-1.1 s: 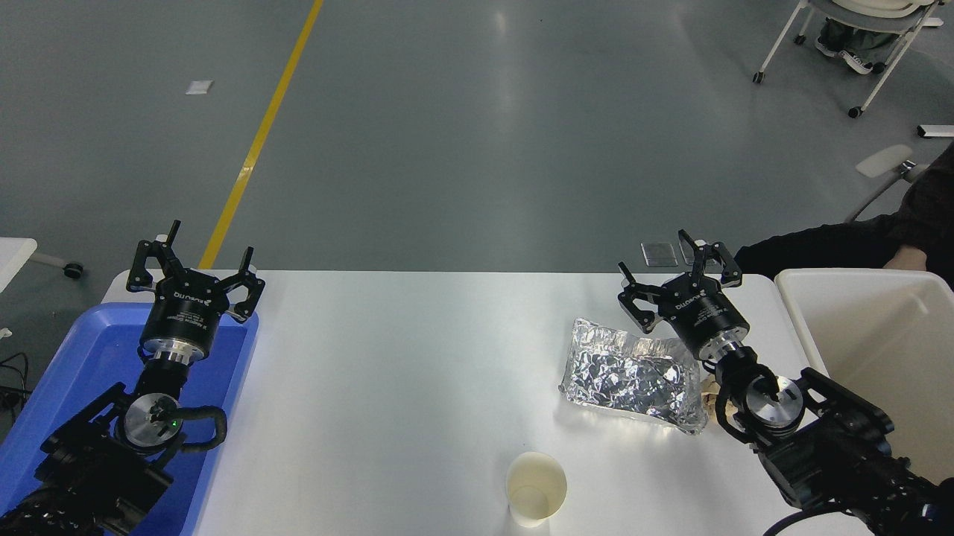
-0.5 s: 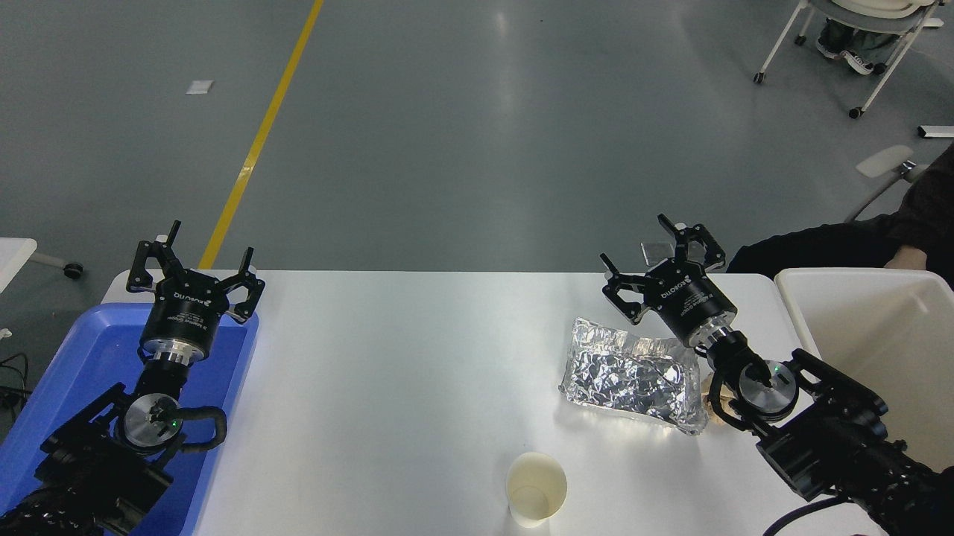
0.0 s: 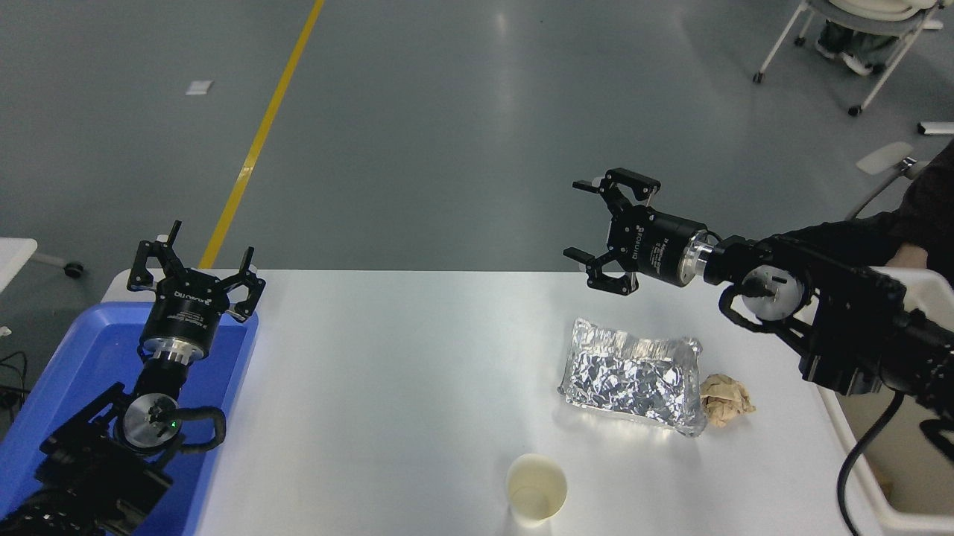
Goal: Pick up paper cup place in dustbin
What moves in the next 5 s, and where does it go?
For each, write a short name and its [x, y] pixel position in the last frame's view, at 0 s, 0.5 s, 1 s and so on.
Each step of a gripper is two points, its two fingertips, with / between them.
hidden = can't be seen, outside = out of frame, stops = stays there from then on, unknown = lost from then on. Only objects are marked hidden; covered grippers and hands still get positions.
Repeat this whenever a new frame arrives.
white paper cup: [535, 491] [535, 491] [535, 491] [535, 491] [535, 491] [535, 491] [535, 491] [535, 491] [537, 482] [563, 419] [612, 311]
robot's right gripper: [569, 189]/[560, 252] [556, 210]/[601, 252] [546, 256]/[622, 265] [532, 283]/[620, 280] [538, 367]/[623, 368] [551, 435]/[624, 436] [537, 474]/[603, 479] [547, 498]/[569, 500] [563, 506]/[563, 506] [587, 450]/[587, 450] [656, 303]/[656, 303]

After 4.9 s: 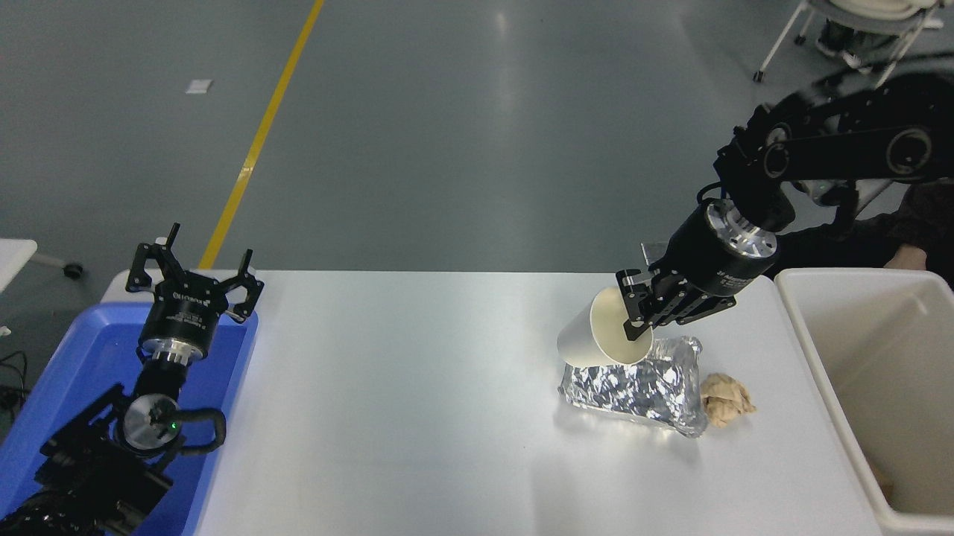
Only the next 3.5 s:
white paper cup: [605, 331] [632, 250] [839, 209] [907, 305] [914, 376] hidden hidden hidden
robot's right gripper: [643, 329]/[643, 329] [672, 263]/[672, 263] [889, 224]/[889, 224] outside [940, 399]/[940, 399] [888, 388]/[949, 430] [815, 280]/[881, 299] [650, 284]/[722, 295]

